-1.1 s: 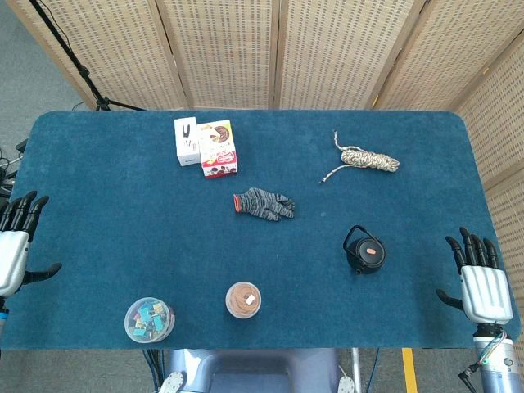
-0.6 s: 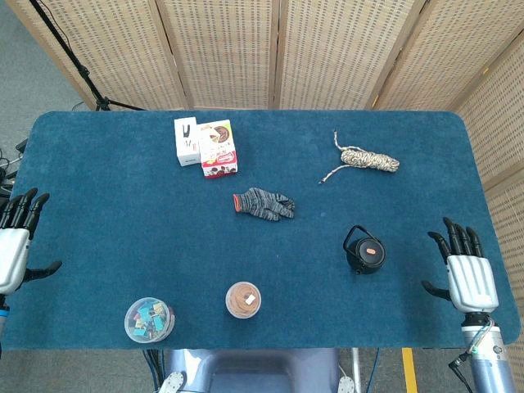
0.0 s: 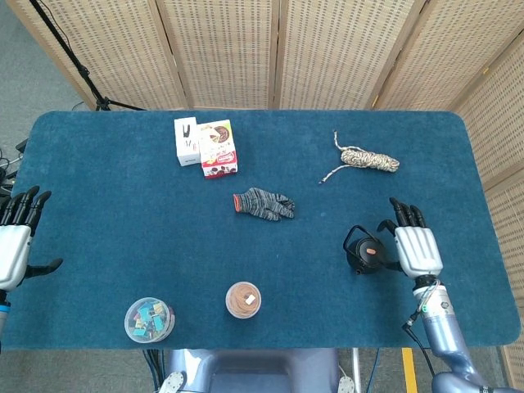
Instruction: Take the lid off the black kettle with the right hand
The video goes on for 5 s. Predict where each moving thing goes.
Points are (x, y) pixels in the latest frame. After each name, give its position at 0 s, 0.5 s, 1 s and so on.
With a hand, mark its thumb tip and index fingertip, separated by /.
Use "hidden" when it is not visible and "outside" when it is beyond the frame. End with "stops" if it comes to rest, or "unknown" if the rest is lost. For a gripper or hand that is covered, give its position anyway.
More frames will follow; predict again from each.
right robot hand: (381, 263)/(379, 229) (376, 260)/(373, 236) (375, 259)/(373, 238) (373, 256)/(372, 241) (372, 255)/(370, 243) (372, 255)/(370, 244) (372, 255)/(370, 245) (372, 255)/(370, 246) (373, 254)/(372, 246) (374, 253)/(373, 245) (376, 247)/(375, 238)

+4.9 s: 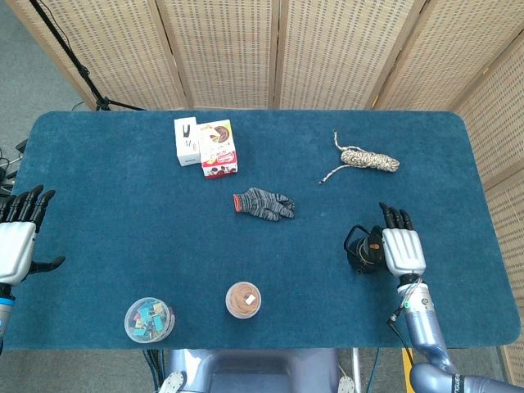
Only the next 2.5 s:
black kettle lid with brown knob: (374, 247) (378, 231) (382, 215) (378, 217) (374, 222) (374, 222)
left robot hand: (65, 258)/(54, 191) (63, 257)/(52, 190) (62, 256)/(51, 189) (60, 255)/(47, 188) (57, 258)/(44, 192) (54, 266)/(41, 201)
right robot hand: (375, 251)/(374, 242) (379, 234)/(377, 225) (382, 219)/(380, 210) (379, 219)/(377, 210) (377, 227)/(378, 196) (400, 249)/(402, 195)

